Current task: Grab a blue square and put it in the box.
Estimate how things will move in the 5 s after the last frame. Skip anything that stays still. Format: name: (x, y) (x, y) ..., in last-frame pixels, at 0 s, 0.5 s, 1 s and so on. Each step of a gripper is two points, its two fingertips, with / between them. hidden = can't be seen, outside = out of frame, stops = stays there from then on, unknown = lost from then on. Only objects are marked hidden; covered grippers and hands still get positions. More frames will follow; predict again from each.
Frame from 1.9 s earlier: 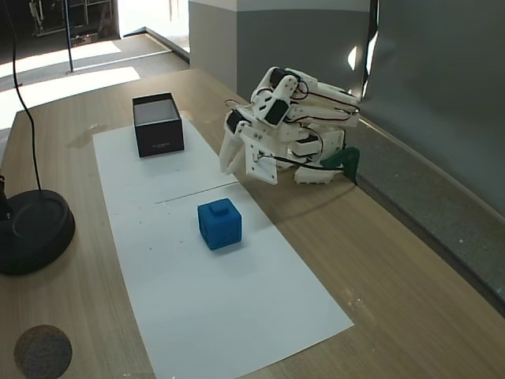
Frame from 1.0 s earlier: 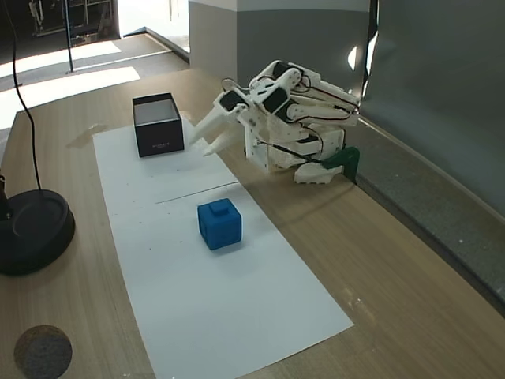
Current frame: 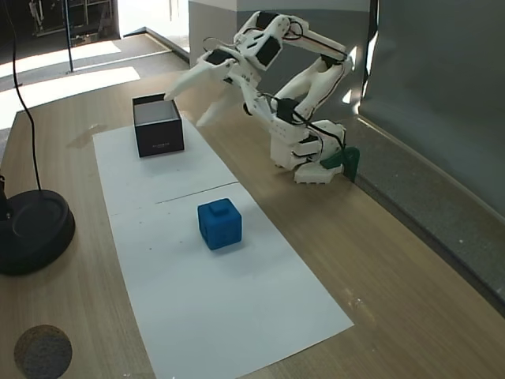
gripper: (195, 127)/(164, 105) (196, 147)/(161, 131) (195, 153)/(157, 139) (199, 179)/(162, 180) (223, 173)/(187, 186) (233, 190)/(198, 210) (235, 200)/(201, 221) (238, 208)/(206, 232) (237, 216)/(206, 240) (236, 219)/(217, 233) (236, 219)/(220, 230)

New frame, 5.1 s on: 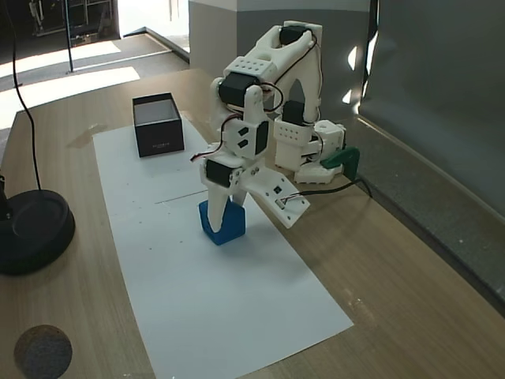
blue cube: (223, 220) (197, 192) (166, 137) (142, 88) (148, 68) (159, 67) (164, 82) (163, 83) (163, 90) (163, 115) (163, 120)
gripper: (236, 219)/(220, 230) (209, 192)/(190, 201) (154, 133)/(133, 132) (143, 91)/(125, 86) (153, 71)/(137, 65) (161, 66)/(146, 60) (166, 86)/(150, 82) (166, 86)/(150, 83) (166, 87)/(149, 83) (165, 87)/(152, 84) (145, 113)/(145, 113)

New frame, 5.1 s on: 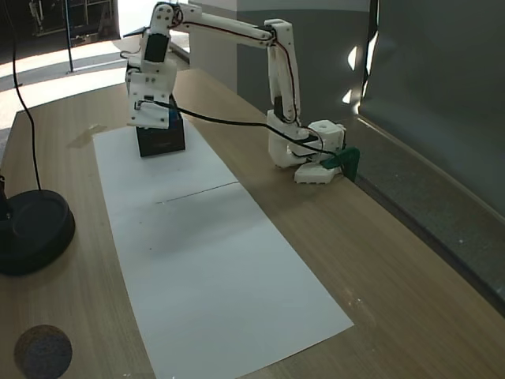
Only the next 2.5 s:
gripper: (142, 127)/(142, 127) (184, 61)/(184, 61) (206, 94)/(206, 94) (203, 146)/(203, 146) (227, 177)/(227, 177) (228, 177)/(228, 177)

